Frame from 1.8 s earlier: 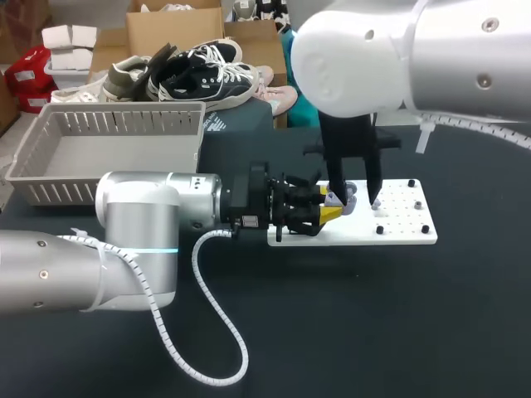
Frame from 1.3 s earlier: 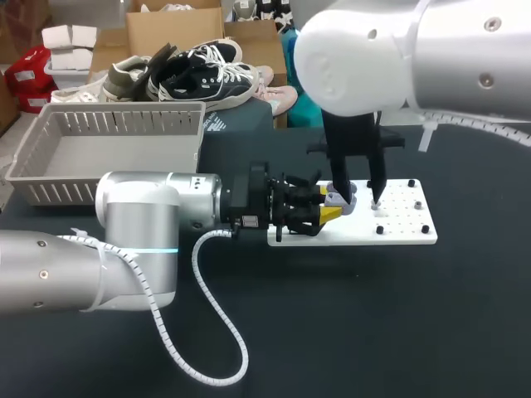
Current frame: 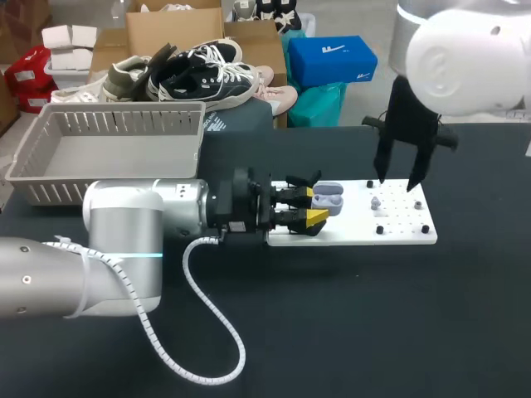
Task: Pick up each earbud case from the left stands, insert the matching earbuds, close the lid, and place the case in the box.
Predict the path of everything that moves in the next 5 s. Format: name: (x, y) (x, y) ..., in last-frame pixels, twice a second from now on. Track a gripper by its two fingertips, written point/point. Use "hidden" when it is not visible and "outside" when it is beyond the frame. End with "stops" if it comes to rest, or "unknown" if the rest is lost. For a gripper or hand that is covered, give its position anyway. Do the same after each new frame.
lavender earbud: (375, 202) (375, 202) (375, 202) (375, 202) (375, 202) (375, 202) (375, 202) (378, 199) (382, 195) (382, 176) (361, 169)
robot's right gripper: (387, 181)/(409, 188) (374, 187)/(394, 194) (371, 198)/(388, 205) (370, 201)/(386, 208) (368, 201)/(384, 208) (369, 202)/(383, 208) (370, 204)/(381, 208) (373, 205)/(380, 208) (376, 198)/(384, 201) (389, 181)/(398, 183) (357, 163)/(366, 164)

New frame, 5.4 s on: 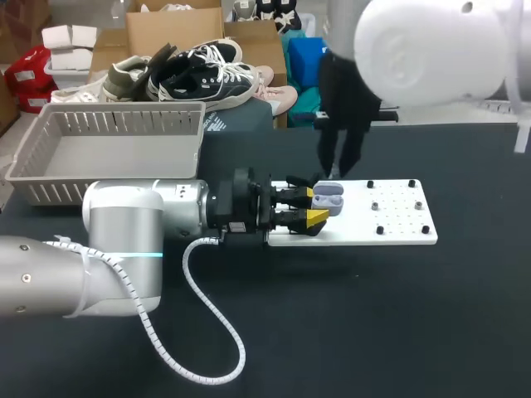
lavender earbud: (334, 172) (327, 176) (325, 179) (324, 187) (321, 187) (323, 190) (324, 192) (324, 192) (324, 193) (323, 195) (322, 198)
robot's right gripper: (331, 173)/(340, 173) (323, 180)/(332, 179) (321, 182)/(329, 180) (319, 190)/(328, 188) (317, 188)/(325, 187) (319, 189)/(327, 187) (320, 193)/(328, 191) (319, 193)/(327, 191) (320, 195)/(328, 193) (321, 199)/(328, 197) (313, 195)/(333, 190)

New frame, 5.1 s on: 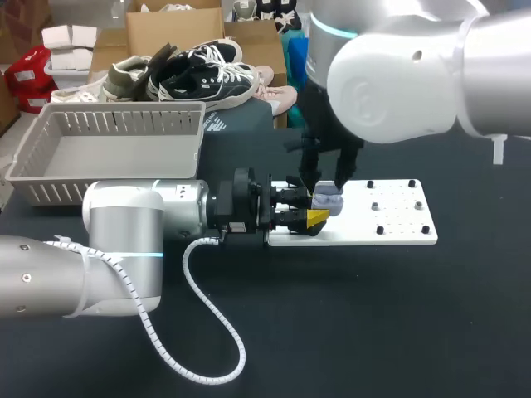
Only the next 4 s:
lavender earbud case: (328, 199) (328, 199) (328, 199) (327, 201) (300, 193) (255, 177) (198, 156) (164, 138) (157, 154)
robot's left gripper: (327, 199)/(327, 212) (327, 199)/(327, 212) (327, 199)/(327, 212) (327, 199)/(327, 212) (316, 196)/(317, 208) (262, 178)/(264, 190) (185, 154)/(191, 164) (158, 132)/(165, 141) (149, 128)/(161, 138)
robot's right gripper: (313, 191)/(336, 186) (327, 172)/(379, 169) (328, 180)/(379, 176) (333, 187)/(384, 185) (347, 175)/(400, 174) (358, 181)/(412, 181) stops

